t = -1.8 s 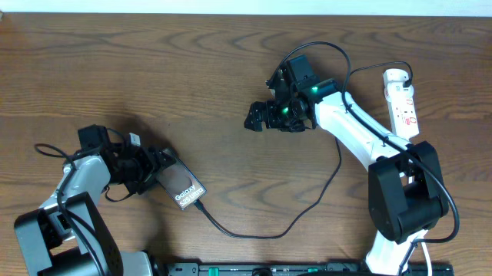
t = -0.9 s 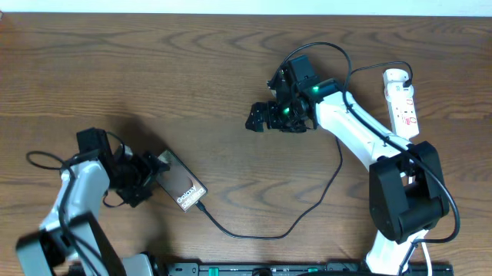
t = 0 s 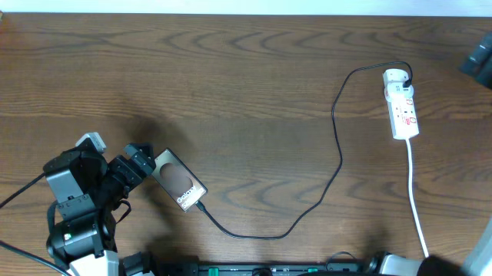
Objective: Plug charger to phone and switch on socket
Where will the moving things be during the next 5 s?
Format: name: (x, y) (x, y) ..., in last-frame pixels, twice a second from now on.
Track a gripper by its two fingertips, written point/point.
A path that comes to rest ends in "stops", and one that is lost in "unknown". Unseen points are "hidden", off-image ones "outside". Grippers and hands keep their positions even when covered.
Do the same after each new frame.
robot's right gripper: (480, 53)/outside (429, 97)/(457, 112) (407, 96)/(430, 103) (399, 88)/(427, 91) (399, 90)/(427, 94) (386, 94)/(413, 99) (384, 93)/(411, 98) (383, 93)/(409, 100) (383, 91)/(407, 99) (396, 93)/(426, 106) (449, 58)/(488, 83)

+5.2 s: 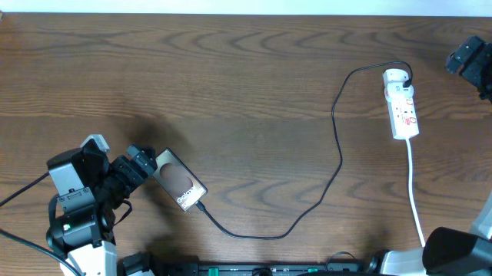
robot's left gripper: (127, 172)/(153, 149) (127, 172)/(153, 149) (127, 172)/(153, 149) (124, 171)/(155, 151) (94, 140)/(134, 131) (109, 154)/(145, 145) (119, 164)/(152, 153) (118, 164)/(153, 154) (117, 161)/(157, 156) (121, 159)/(162, 157) (121, 160)/(162, 157)

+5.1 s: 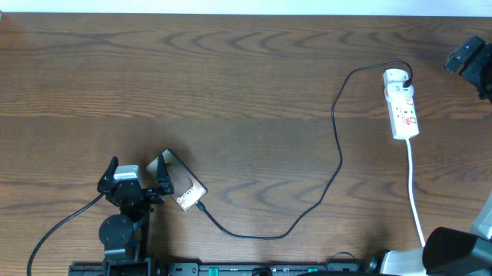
robot's right gripper: (452, 57)/(490, 84) (452, 57)/(490, 84) (453, 58)/(490, 86) (461, 45)/outside (387, 89)/(438, 85) (361, 140)/(406, 138) (349, 157)/(390, 156) stops

